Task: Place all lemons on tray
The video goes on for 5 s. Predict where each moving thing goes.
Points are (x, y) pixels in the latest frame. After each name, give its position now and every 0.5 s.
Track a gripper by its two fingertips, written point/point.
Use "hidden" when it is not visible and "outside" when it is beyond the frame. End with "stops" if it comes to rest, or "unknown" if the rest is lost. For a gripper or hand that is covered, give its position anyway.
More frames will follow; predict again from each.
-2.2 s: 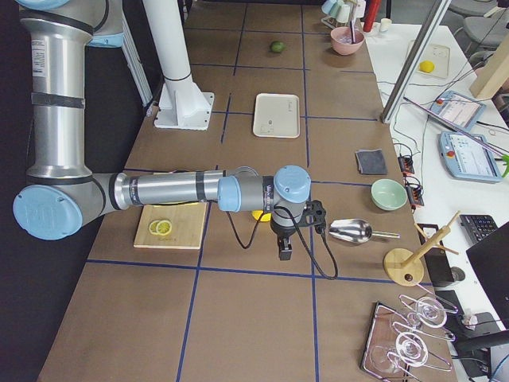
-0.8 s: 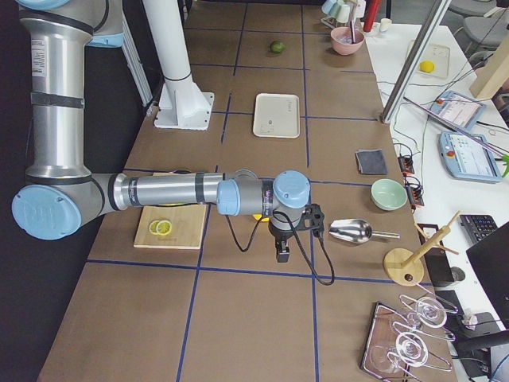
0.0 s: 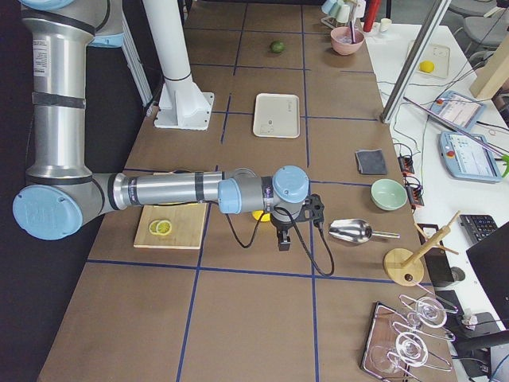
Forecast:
yellow lemon: (264, 213) (264, 213) (264, 213) (264, 213) (264, 213) (264, 213) (267, 197) (274, 163) (274, 144) (275, 125) (275, 117)
robot's right gripper: (278, 218)/(281, 244) (275, 199)/(276, 223) (269, 194)/(270, 216) (267, 197)/(267, 217) (265, 203)/(266, 223) (264, 204)/(265, 223) (266, 199)/(267, 213) (272, 156)/(273, 169) (276, 119)/(274, 131) (278, 113)/(275, 123) (277, 115)/(274, 124)

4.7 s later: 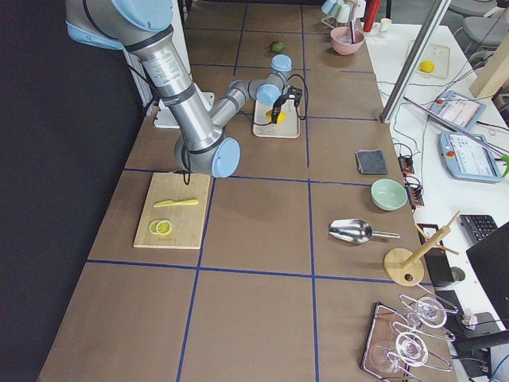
robot's left gripper: outside outside outside outside outside/(280, 6) (281, 19)/(279, 25) (280, 29)/(278, 36) (279, 36)/(277, 43) (278, 39)/(276, 46) (278, 43)/(275, 50) (278, 45)/(276, 51)
robot's right gripper: (277, 113)/(275, 123) (276, 115)/(273, 125) (274, 116)/(271, 126) (276, 108)/(273, 122) (279, 100)/(274, 117) (281, 118)/(278, 136) (281, 125)/(278, 144) stops

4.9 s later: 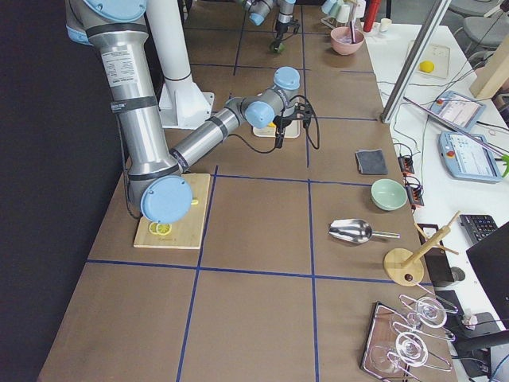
green lemon: (277, 47) hidden hidden hidden hidden hidden (272, 101) stops
robot's left gripper: (277, 44)/(275, 51) (283, 54)/(283, 59) (277, 77)/(279, 81) (273, 95)/(274, 101) (272, 98)/(273, 104) (272, 96)/(273, 104) (275, 84)/(276, 92) (275, 52)/(273, 60) (284, 20)/(279, 26) outside/(287, 2) outside
robot's right gripper: (281, 129)/(278, 147) (281, 129)/(278, 147) (282, 133)/(279, 151) (282, 138)/(280, 157) (282, 138)/(280, 156) (283, 138)/(280, 157) (286, 143)/(284, 162) (289, 165)/(290, 186) (289, 200)/(293, 223) (283, 228)/(289, 254) (281, 231)/(287, 258)

